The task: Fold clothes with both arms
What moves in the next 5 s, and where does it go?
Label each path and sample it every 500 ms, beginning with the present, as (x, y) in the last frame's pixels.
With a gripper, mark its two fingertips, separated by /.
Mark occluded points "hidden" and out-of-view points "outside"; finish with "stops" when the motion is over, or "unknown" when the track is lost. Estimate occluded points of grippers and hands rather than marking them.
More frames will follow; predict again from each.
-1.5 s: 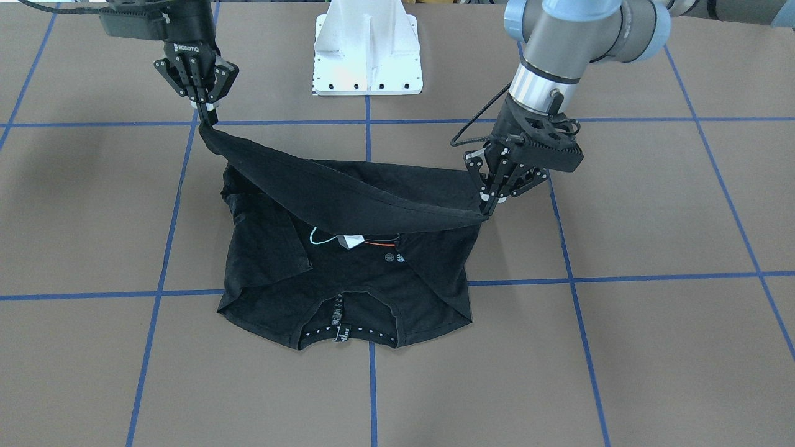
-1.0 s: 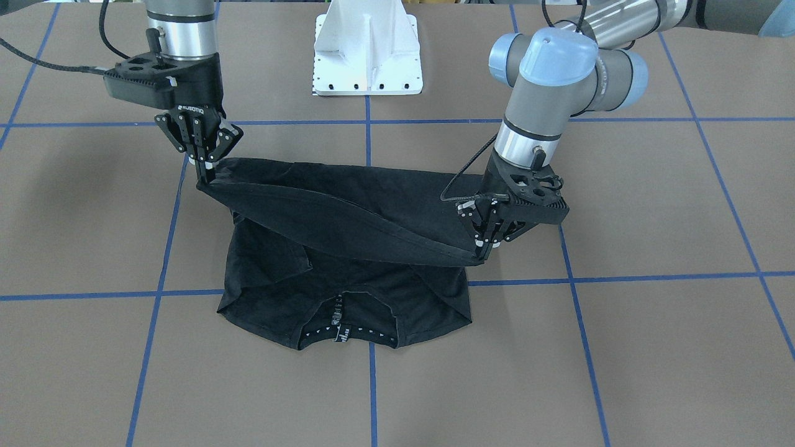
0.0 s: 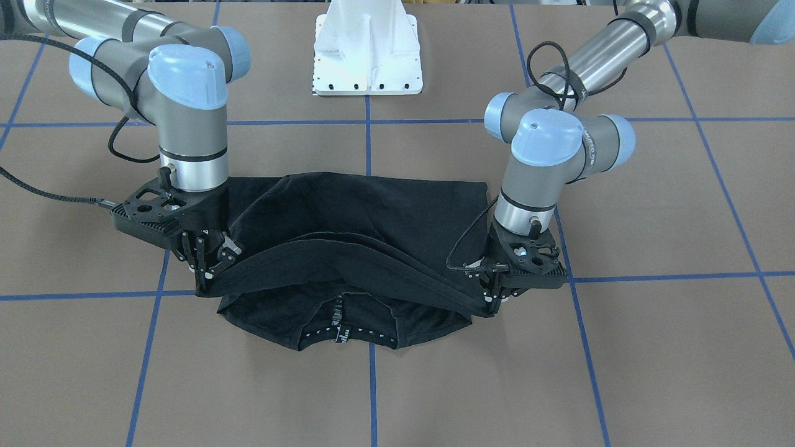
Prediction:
black shirt: (353, 257) (353, 262) (354, 266) (356, 272) (359, 278) (358, 281) stops
robot's left gripper: (491, 309)/(491, 309) (492, 338)/(492, 338) (493, 342)/(493, 342) (504, 351)/(503, 351) (510, 356)/(510, 356) (509, 355)/(501, 354) (533, 317)/(491, 299) (547, 259)/(503, 238) (515, 231)/(478, 213) (509, 233)/(478, 219) (498, 230)/(484, 224)
robot's right gripper: (207, 286)/(205, 285) (200, 308)/(198, 307) (193, 311)/(191, 310) (186, 310)/(185, 310) (181, 309)/(179, 309) (186, 309)/(177, 306) (204, 298)/(157, 289) (204, 277)/(150, 270) stops

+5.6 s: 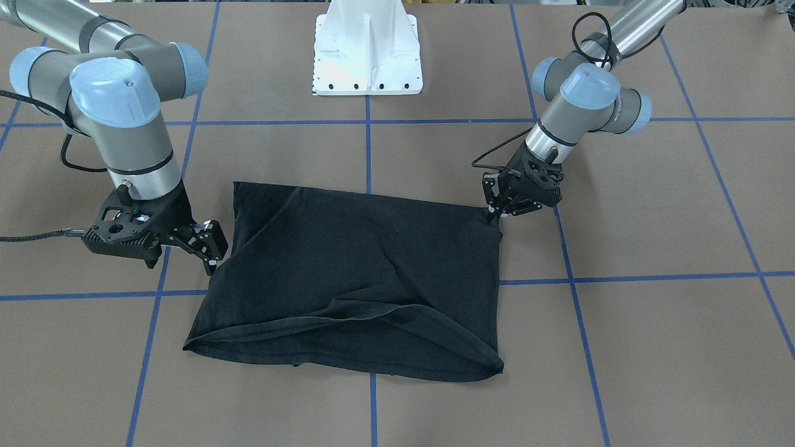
black shirt: (356, 284) (392, 297) (428, 309) (450, 322) (456, 325) (457, 325) (458, 325) (460, 325) (460, 325) (461, 325) (448, 324)
robot's left gripper: (489, 222)/(488, 222) (531, 252)/(530, 251) (594, 343)/(593, 343) (605, 403)/(604, 403) (627, 398)/(596, 384) (657, 354)/(604, 331) (658, 333)/(608, 315) (660, 330)/(611, 313) stops
robot's right gripper: (211, 271)/(158, 265) (231, 257)/(178, 253) (243, 251)/(190, 248) (250, 247)/(198, 245) (275, 253)/(222, 252) (358, 314)/(307, 312) (394, 349)/(348, 347) (381, 344)/(340, 342) (376, 343)/(337, 341) (375, 340)/(347, 339) (363, 337)/(358, 337)

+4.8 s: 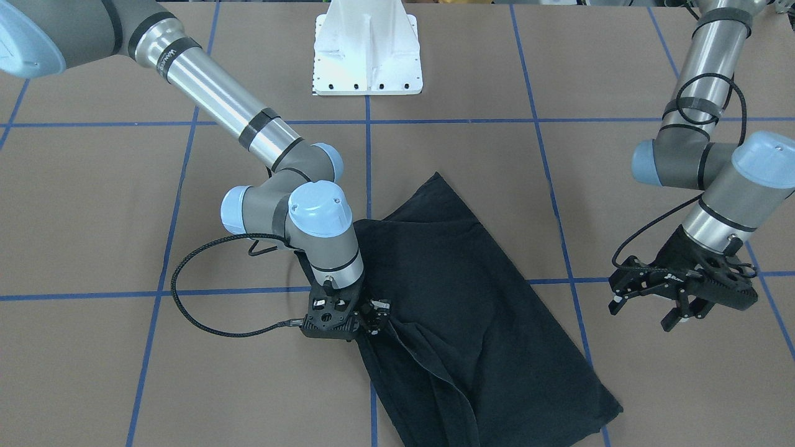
black shirt: (461, 325) (432, 322) (403, 318) (383, 312) (369, 305) (355, 297) stops
robot's left gripper: (661, 328)/(612, 312) (661, 328)/(612, 312) (659, 327)/(610, 311) (645, 324)/(598, 307) (636, 321)/(589, 304) (633, 320)/(587, 303) stops
robot's right gripper: (373, 339)/(350, 338) (362, 334)/(361, 334) (315, 307)/(314, 307) (290, 249)/(289, 249) (281, 232)/(280, 232) (283, 228)/(272, 228) (321, 189)/(276, 189) (328, 171)/(286, 173) (311, 170)/(286, 173) (297, 172)/(287, 173) (295, 171)/(285, 172)

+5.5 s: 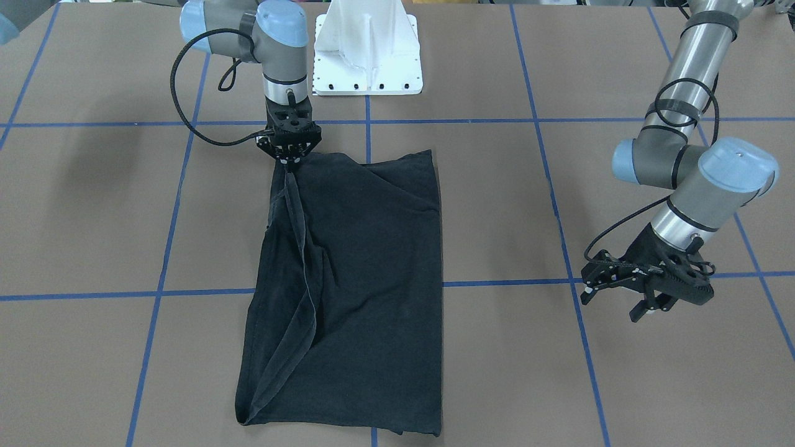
black shirt: (353, 296) (347, 291) (342, 286) stops
robot's left gripper: (629, 319)/(583, 302) (629, 319)/(583, 302) (628, 318)/(583, 302) (627, 318)/(581, 302) (623, 317)/(578, 300) (560, 284)/(518, 267) (486, 217)/(449, 203) (447, 166)/(413, 157) (427, 148)/(399, 142) (415, 144)/(397, 141) (416, 147)/(397, 143)
robot's right gripper: (293, 170)/(289, 171) (287, 171)/(287, 171) (257, 158)/(257, 158) (259, 150)/(259, 150) (274, 144)/(252, 146) (285, 146)/(239, 149) (283, 145)/(236, 149) (274, 138)/(226, 143) stops

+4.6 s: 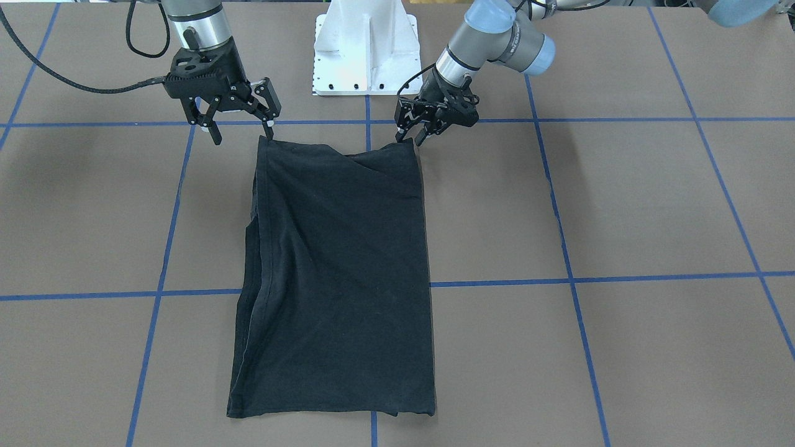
robot's right gripper: (270, 139)/(222, 143) (270, 139)/(222, 143) (270, 139)/(223, 143) (270, 139)/(223, 144) (270, 139)/(223, 144) (271, 143)/(225, 146) (286, 158)/(251, 151) (305, 159)/(272, 150) (308, 174)/(278, 164) (309, 177)/(281, 168) (310, 178)/(297, 173)

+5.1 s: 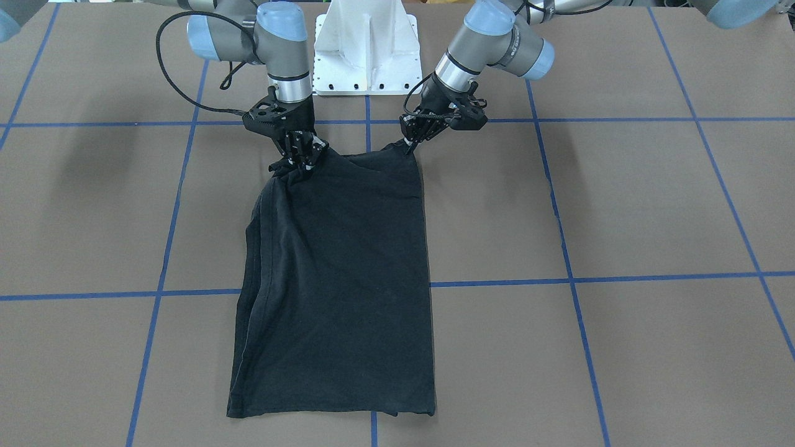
black shirt: (339, 284) (338, 275) (335, 221) (331, 179) (327, 172) (324, 165) (322, 174) (321, 188) (319, 200) (316, 205) (313, 210)
robot's left gripper: (405, 154)/(404, 154) (404, 153)/(404, 153) (398, 120)/(397, 120) (403, 50)/(403, 50) (399, 38)/(398, 38) (392, 95)/(391, 95) (396, 132)/(396, 132) (383, 177)/(382, 177) (387, 206)/(386, 206) (379, 226)/(378, 226) (384, 237)/(384, 237)
robot's right gripper: (309, 178)/(298, 174) (308, 175)/(305, 174) (312, 149)/(308, 148) (303, 53)/(299, 53) (297, 37)/(294, 37) (295, 77)/(291, 77) (306, 121)/(302, 120) (290, 152)/(286, 151) (293, 189)/(289, 187) (285, 215)/(282, 213) (281, 244)/(275, 241)

